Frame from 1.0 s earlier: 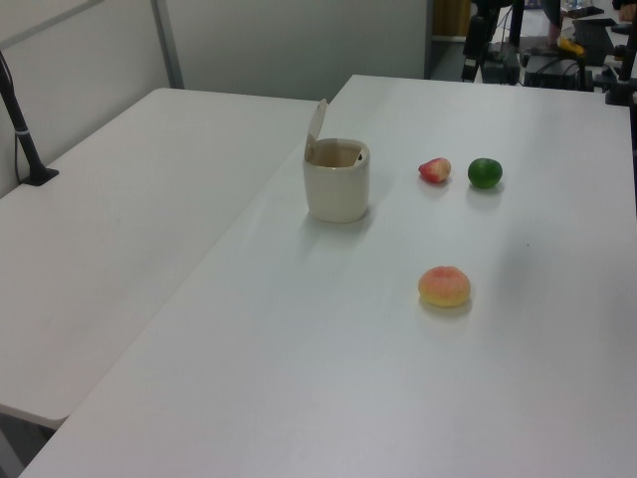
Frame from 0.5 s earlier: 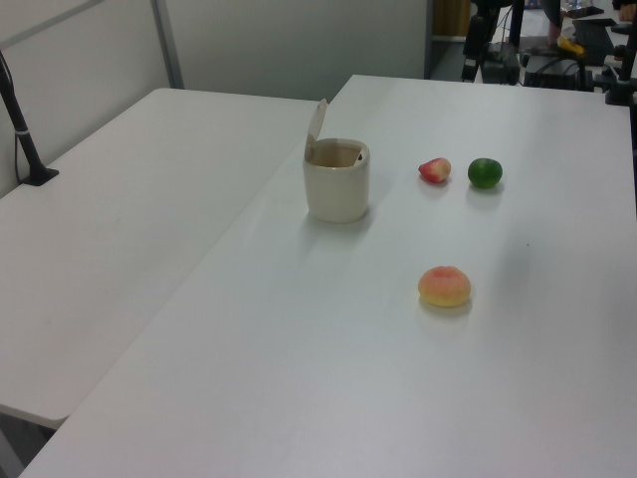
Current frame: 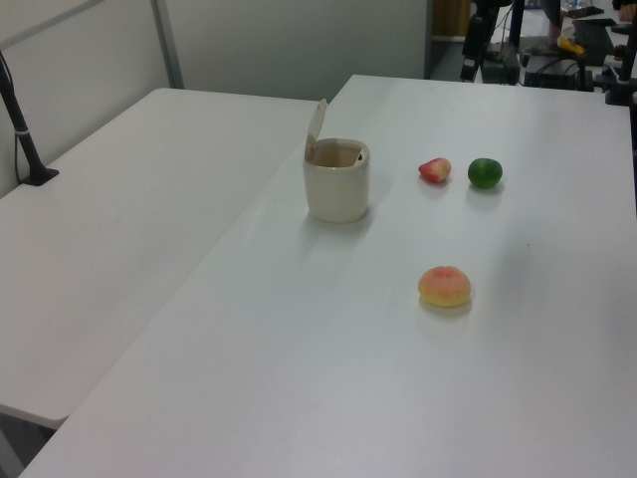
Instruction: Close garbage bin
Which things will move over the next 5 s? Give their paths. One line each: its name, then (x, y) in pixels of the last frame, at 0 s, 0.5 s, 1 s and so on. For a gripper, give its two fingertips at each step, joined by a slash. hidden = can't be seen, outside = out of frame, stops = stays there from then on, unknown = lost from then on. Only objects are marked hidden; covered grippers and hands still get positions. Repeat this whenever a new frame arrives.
cream garbage bin lid: (316, 128) (316, 128) (316, 128) (316, 128) (316, 128) (316, 128) (316, 128) (316, 128) (316, 128) (321, 134) (327, 142)
gripper: (476, 64)/(466, 78) (465, 76)/(463, 78) (447, 73)/(446, 73) (400, 56)/(400, 57) (371, 60)/(371, 60) (338, 63)/(337, 63) (318, 83)/(318, 83) (313, 94)/(313, 94) (313, 95)/(313, 95) (328, 108)/(328, 108) (340, 124)/(340, 124)

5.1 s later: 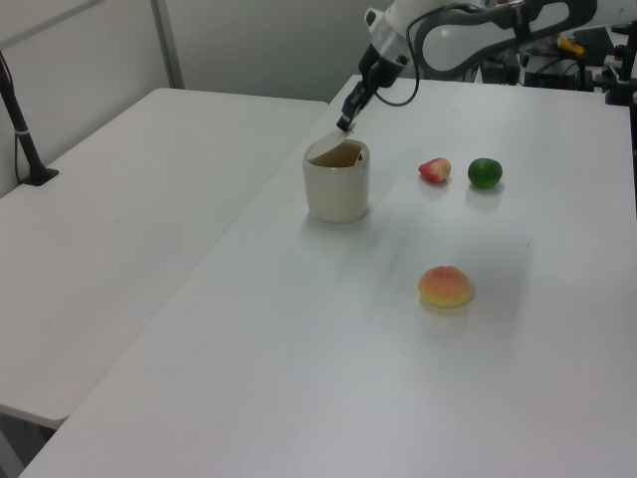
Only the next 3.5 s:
gripper: (341, 128)/(341, 128) (351, 147)/(350, 147) (353, 152)/(353, 152) (354, 154)/(354, 154) (357, 144)/(357, 144) (399, 107)/(391, 114) (453, 71)/(436, 83) (495, 45)/(479, 56)

